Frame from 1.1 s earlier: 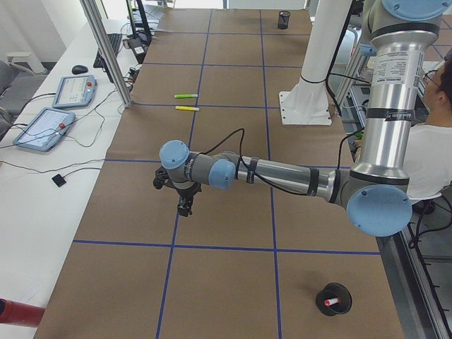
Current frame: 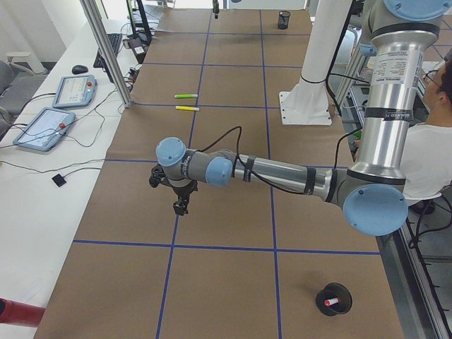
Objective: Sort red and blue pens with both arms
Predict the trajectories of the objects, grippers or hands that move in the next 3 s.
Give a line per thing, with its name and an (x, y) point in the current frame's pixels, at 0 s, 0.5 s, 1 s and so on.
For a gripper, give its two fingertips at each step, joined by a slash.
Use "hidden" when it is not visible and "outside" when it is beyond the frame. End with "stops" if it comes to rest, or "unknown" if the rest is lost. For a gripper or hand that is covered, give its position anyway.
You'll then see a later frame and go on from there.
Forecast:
robot's left gripper: (185, 212)/(194, 191) (185, 213)/(194, 192) (186, 215)/(194, 194) (185, 221)/(193, 199) (186, 223)/(193, 202) (184, 217)/(192, 196) (183, 212)/(191, 191)

